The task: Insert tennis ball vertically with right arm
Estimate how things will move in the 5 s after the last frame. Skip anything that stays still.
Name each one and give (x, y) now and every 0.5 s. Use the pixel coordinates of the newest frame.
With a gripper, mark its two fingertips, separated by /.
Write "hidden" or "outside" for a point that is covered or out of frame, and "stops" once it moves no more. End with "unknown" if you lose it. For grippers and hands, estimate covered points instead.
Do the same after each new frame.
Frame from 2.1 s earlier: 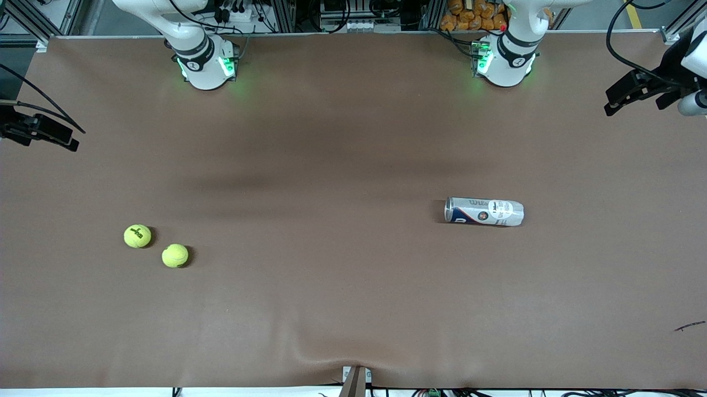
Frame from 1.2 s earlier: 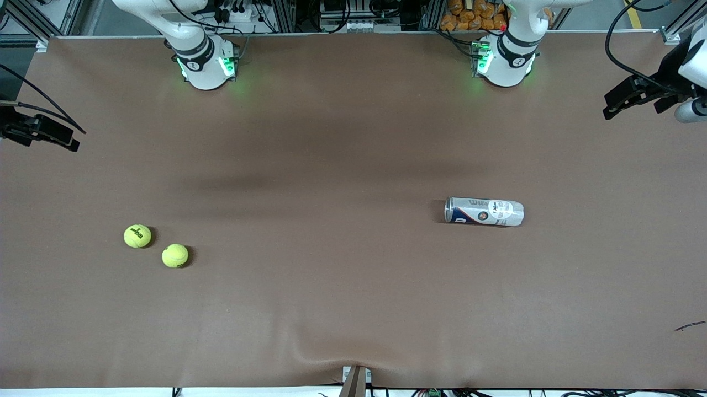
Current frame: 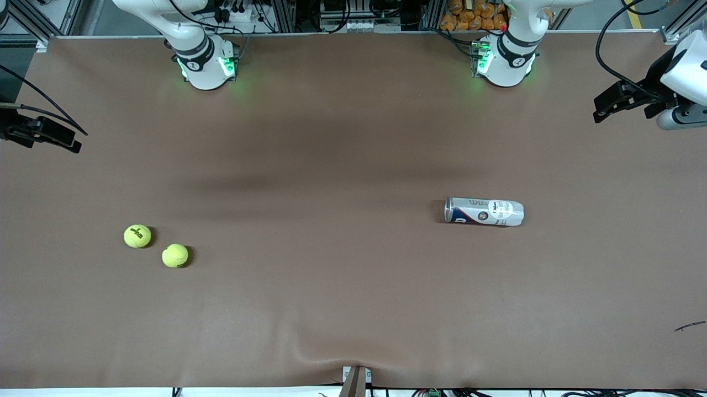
robot's left gripper: (595, 121)/(641, 116) (594, 123)/(640, 118) (593, 126)/(640, 122) (591, 130)/(637, 126) (551, 149)/(595, 153) (523, 171)/(561, 186) (515, 178)/(542, 202) (512, 181)/(528, 209) (502, 187)/(509, 216) (497, 196)/(499, 224) (496, 199)/(495, 226)
robot's right gripper: (35, 144)/(78, 149) (36, 144)/(79, 149) (36, 144)/(79, 149) (43, 151)/(85, 156) (78, 172)/(115, 173) (91, 178)/(129, 179) (94, 180)/(132, 180) (90, 183)/(129, 183) (85, 198)/(123, 200) (79, 206)/(115, 212) (87, 223)/(120, 230)

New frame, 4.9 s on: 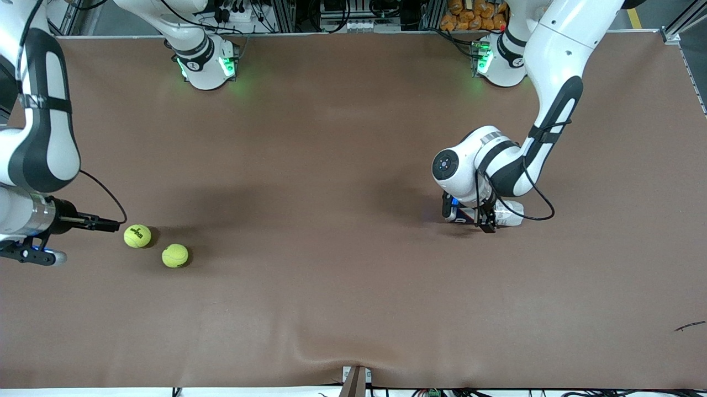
tennis ball can: (484, 212) (484, 212) (484, 212) (484, 212) (484, 212) (451, 218) (405, 220) (353, 217) (323, 216) stops
robot's left gripper: (497, 198)/(497, 226) (497, 199)/(496, 226) (495, 199)/(498, 226) (493, 199)/(496, 225) (493, 203)/(496, 223) (470, 209)/(474, 229) (404, 215)/(413, 236) (345, 215)/(359, 232) (321, 213)/(336, 231) (315, 217)/(328, 235) (325, 219)/(335, 239)
robot's right gripper: (83, 219)/(116, 226) (99, 232)/(132, 238) (118, 238)/(150, 241) (127, 241)/(160, 242) (137, 237)/(170, 236) (157, 235)/(189, 232) (191, 231)/(223, 224) (207, 231)/(240, 222) (161, 254)/(196, 247) (141, 255)/(176, 247) (148, 256)/(182, 249)

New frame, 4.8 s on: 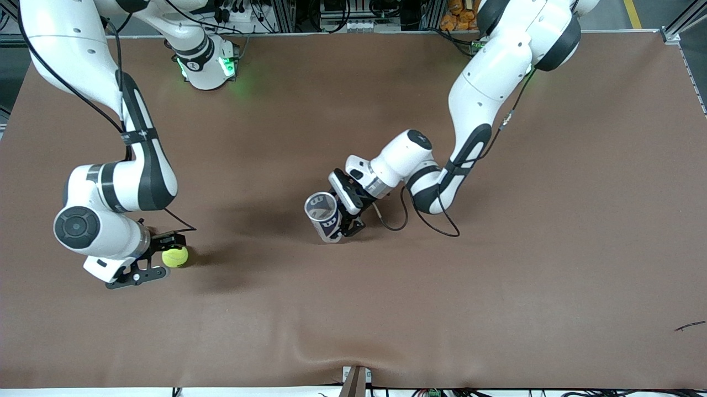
plain yellow tennis ball: (175, 256) (172, 255) (170, 255) (171, 255) (170, 264) (206, 258) (257, 238) (301, 210) (319, 203) (330, 207) (333, 218)
robot's right gripper: (144, 254)/(178, 246) (147, 260)/(179, 253) (154, 261)/(185, 254) (156, 255)/(186, 247) (158, 263)/(179, 258) (181, 274)/(205, 267) (252, 230)/(276, 227) (291, 206)/(313, 209) (319, 192)/(341, 197) (319, 198)/(342, 204) (313, 200)/(343, 208)

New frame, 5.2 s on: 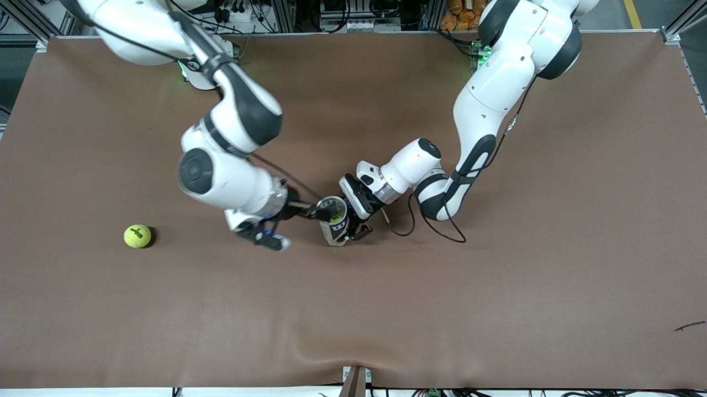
yellow tennis ball with black logo: (137, 236) hidden (137, 236) (138, 236) (141, 236) (187, 236) (234, 237) (281, 237) (304, 213) (318, 208) (326, 211)
robot's right gripper: (298, 209)/(328, 218) (184, 239)/(215, 240) (114, 252)/(147, 247) (120, 239)/(149, 234) (127, 234)/(148, 231) (157, 257)/(177, 252) (235, 254)/(255, 251) (274, 232)/(296, 232) (297, 205)/(319, 209) (310, 202)/(333, 205) (314, 203)/(339, 207)

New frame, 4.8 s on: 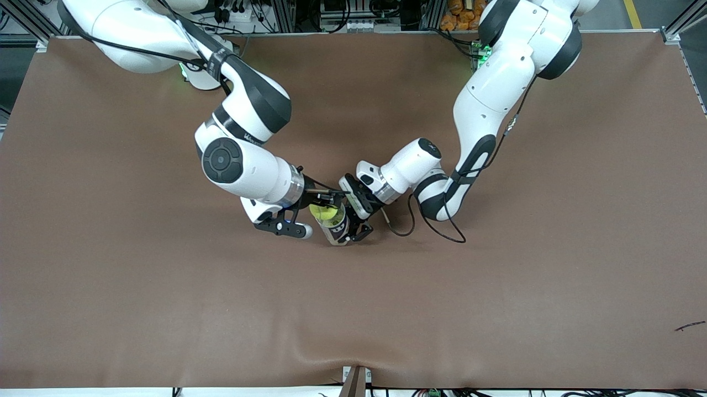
yellow tennis ball with black logo: (324, 207) (331, 218) stops
robot's left gripper: (326, 219)/(338, 241) (326, 219)/(339, 241) (327, 217)/(341, 242) (339, 214)/(353, 238) (363, 219)/(377, 243) (395, 252)/(416, 274) (413, 292)/(442, 308) (410, 296)/(441, 305) (436, 287)/(471, 290) (504, 251)/(545, 247) (559, 208)/(602, 200)
robot's right gripper: (315, 201)/(337, 204) (305, 210)/(336, 216) (227, 236)/(260, 239) (123, 215)/(162, 219) (78, 176)/(123, 182) (44, 147)/(89, 151) (31, 138)/(74, 141) (33, 132)/(75, 134) (25, 131)/(67, 131) (29, 130)/(71, 129) (22, 125)/(65, 124)

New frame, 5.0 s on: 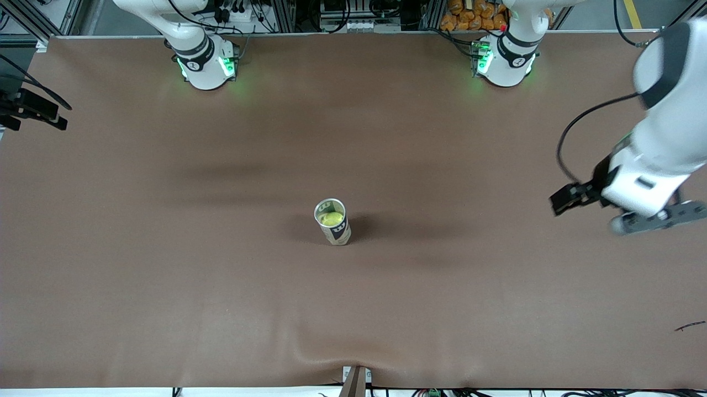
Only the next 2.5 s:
robot's left gripper: (555, 213)/(597, 204) (605, 148)/(653, 142) (605, 148)/(650, 145) (594, 149)/(638, 147) (601, 144)/(646, 141) (599, 142)/(644, 139)

